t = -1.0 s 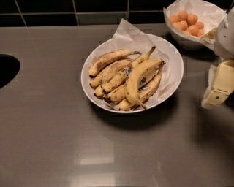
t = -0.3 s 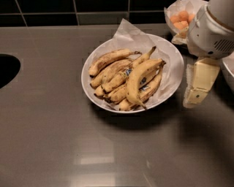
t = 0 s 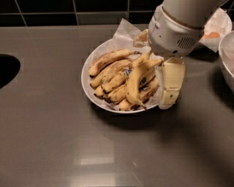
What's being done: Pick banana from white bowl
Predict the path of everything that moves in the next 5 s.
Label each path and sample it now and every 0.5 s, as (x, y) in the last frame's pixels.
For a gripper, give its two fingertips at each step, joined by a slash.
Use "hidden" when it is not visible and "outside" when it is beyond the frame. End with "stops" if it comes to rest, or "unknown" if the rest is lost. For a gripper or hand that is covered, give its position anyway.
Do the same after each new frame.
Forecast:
robot gripper: (135, 45)/(163, 107) (132, 50)/(155, 103) (131, 56)/(151, 99) (129, 61)/(148, 95) (124, 62)/(143, 92) (123, 68)/(138, 90) (122, 70)/(138, 90) (122, 69)/(140, 92) (122, 69)/(141, 93) (122, 69)/(145, 94) (122, 69)/(148, 95)

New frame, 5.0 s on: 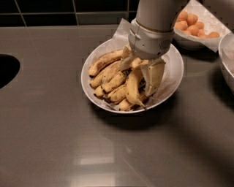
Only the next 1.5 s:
curved yellow banana: (139, 79) (139, 81) (141, 88) (141, 89)
robot gripper: (122, 69)/(148, 95) (124, 72)/(146, 94) (129, 79)/(143, 90) (130, 80)/(143, 91)

